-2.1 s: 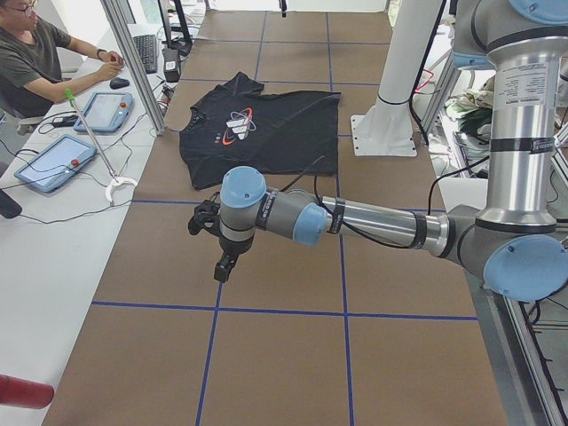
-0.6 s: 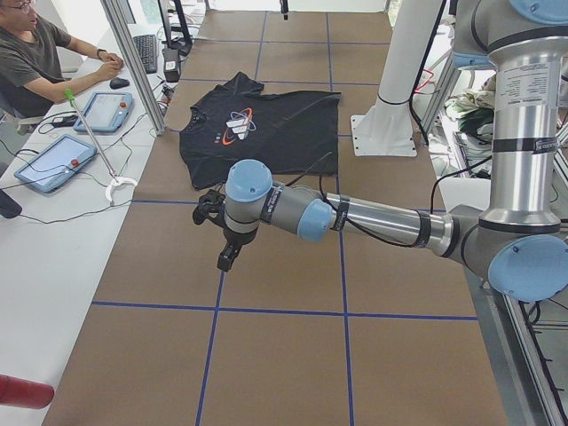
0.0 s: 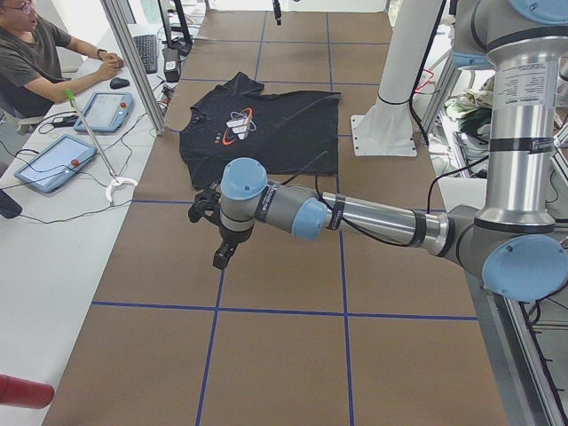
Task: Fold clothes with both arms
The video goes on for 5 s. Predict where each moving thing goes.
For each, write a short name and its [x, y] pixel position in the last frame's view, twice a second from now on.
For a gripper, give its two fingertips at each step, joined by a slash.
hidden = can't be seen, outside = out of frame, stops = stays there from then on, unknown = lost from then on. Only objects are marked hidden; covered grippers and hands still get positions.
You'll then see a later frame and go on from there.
robot's left gripper: [223, 264]/[240, 237] [220, 260]/[238, 234] [219, 258]/[238, 232] [219, 257]/[238, 232] [220, 257]/[238, 232] [220, 257]/[238, 232] [220, 256]/[238, 231] [219, 254]/[238, 229] [219, 254]/[238, 229] [214, 248]/[233, 223] [202, 208]/[218, 187]
robot's right gripper: [280, 26]/[278, 21] [251, 48]/[251, 43] [239, 66]/[240, 60] [238, 72]/[240, 65] [239, 75]/[242, 69] [241, 74]/[242, 72] [237, 68]/[237, 68] [237, 76]/[237, 76] [234, 101]/[234, 101] [233, 107]/[233, 107] [234, 110]/[239, 105]

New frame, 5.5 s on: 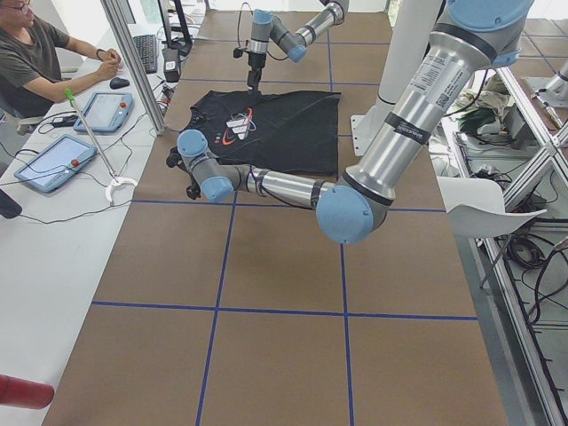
robot's left gripper: [199, 196]/[212, 177] [193, 193]/[205, 178] [195, 191]/[205, 179] [194, 190]/[202, 180] [196, 189]/[201, 181] [200, 175]/[200, 175] [215, 144]/[215, 144] [222, 129]/[223, 128] [222, 131]/[224, 122] [232, 125]/[236, 105] [237, 127]/[241, 107]
robot's right gripper: [250, 96]/[255, 92] [257, 91]/[262, 87] [259, 90]/[263, 86] [259, 90]/[263, 86] [259, 90]/[263, 86] [259, 90]/[263, 86] [259, 89]/[263, 85] [260, 89]/[264, 85] [259, 90]/[264, 86] [268, 96]/[276, 92] [309, 91]/[318, 85]

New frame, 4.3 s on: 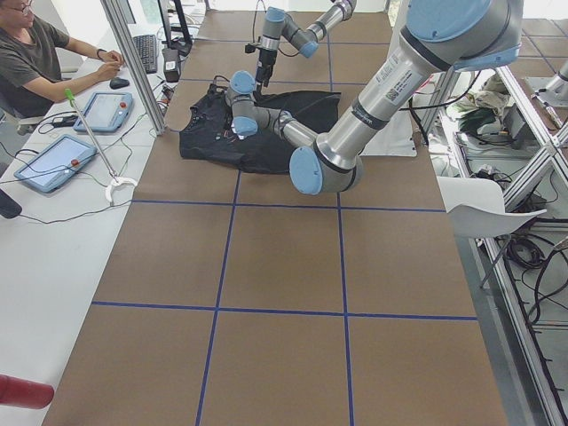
robot's left gripper: [225, 125]/[229, 108] [236, 126]/[240, 106] [237, 127]/[241, 107] [237, 128]/[241, 108] [237, 129]/[241, 108] [237, 130]/[241, 110] [237, 130]/[241, 110] [238, 131]/[241, 110] [264, 137]/[263, 116] [310, 145]/[305, 127] [327, 165]/[320, 147]
robot's right gripper: [259, 91]/[265, 88] [293, 95]/[302, 89] [319, 90]/[328, 84] [333, 93]/[341, 86] [336, 96]/[344, 92] [336, 97]/[343, 93] [338, 95]/[338, 95] [339, 91]/[339, 91] [342, 86]/[342, 86] stops

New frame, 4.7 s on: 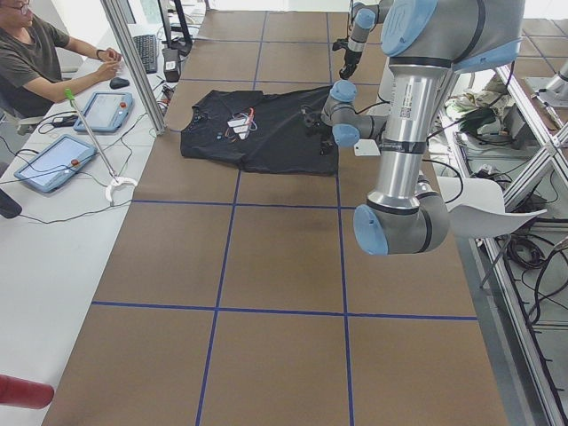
black printed T-shirt: [264, 130] [264, 130] [264, 130] [264, 129] [264, 129] [265, 128] [264, 128] [262, 127] [258, 127] [247, 128] [241, 128]
robot's left gripper: [321, 154]/[314, 136] [329, 168]/[322, 151] [336, 174]/[327, 157] [335, 175]/[329, 164] [332, 168]/[332, 168] [338, 154]/[338, 154] [344, 143]/[344, 142] [333, 135]/[333, 134] [308, 127]/[308, 126] [270, 140]/[270, 139] [247, 145]/[246, 144]
robot's right gripper: [343, 86]/[343, 86] [343, 86]/[343, 86] [343, 86]/[343, 86] [343, 86]/[343, 86] [343, 86]/[343, 86] [342, 85]/[343, 85] [343, 80]/[343, 80] [336, 74]/[336, 74] [313, 67]/[313, 67] [286, 64]/[286, 64] [261, 60]/[261, 60]

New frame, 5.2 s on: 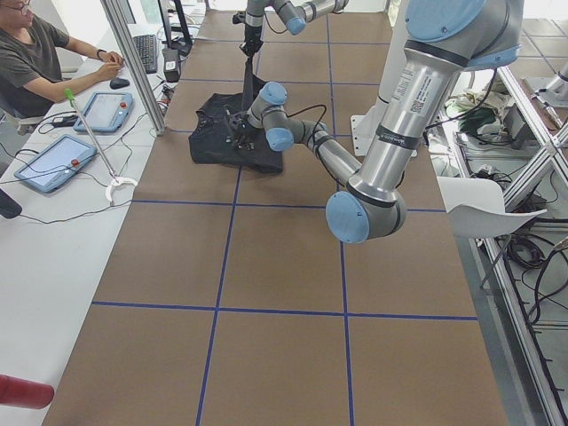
black printed T-shirt: [239, 127] [236, 128] [233, 130] [230, 133] [229, 134] [229, 135] [229, 135] [229, 135] [229, 135] [235, 132] [248, 127]
robot's left gripper: [237, 147]/[237, 146] [217, 154]/[217, 154] [211, 164]/[210, 164] [208, 166]/[208, 165] [199, 164]/[197, 160] [196, 163]/[192, 152] stops
robot's right gripper: [251, 62]/[251, 62] [230, 73]/[230, 73] [223, 81]/[223, 81] [221, 84]/[221, 84] [215, 85]/[218, 84] [238, 84]/[247, 82] [264, 92]/[273, 90] [270, 99]/[279, 96] [272, 101]/[279, 98] [275, 100]/[276, 100] [279, 93]/[279, 93]

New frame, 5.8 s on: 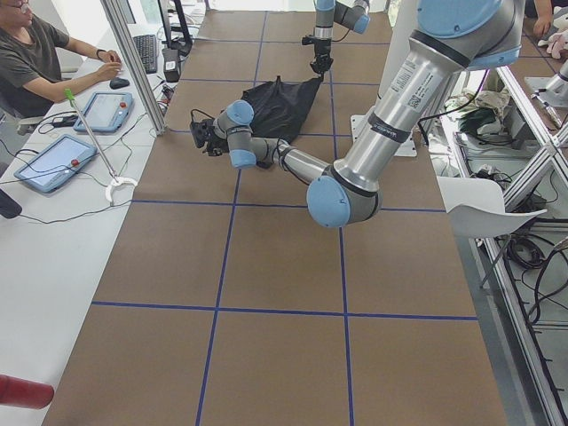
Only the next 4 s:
black printed T-shirt: [268, 119] [285, 117] [300, 115] [298, 116] [297, 116] [297, 116] [297, 116] [295, 117] [292, 117]
robot's left gripper: [204, 151]/[200, 140] [218, 140]/[214, 128] [249, 142]/[244, 129] [277, 155]/[271, 142] [285, 161]/[279, 150] [285, 163]/[280, 152] [283, 164]/[278, 154] [277, 159]/[276, 157] [262, 155]/[262, 154]
robot's right gripper: [319, 82]/[320, 82] [355, 86]/[356, 85] [345, 81]/[356, 76] [312, 72]/[327, 70] [300, 73]/[315, 72] stops

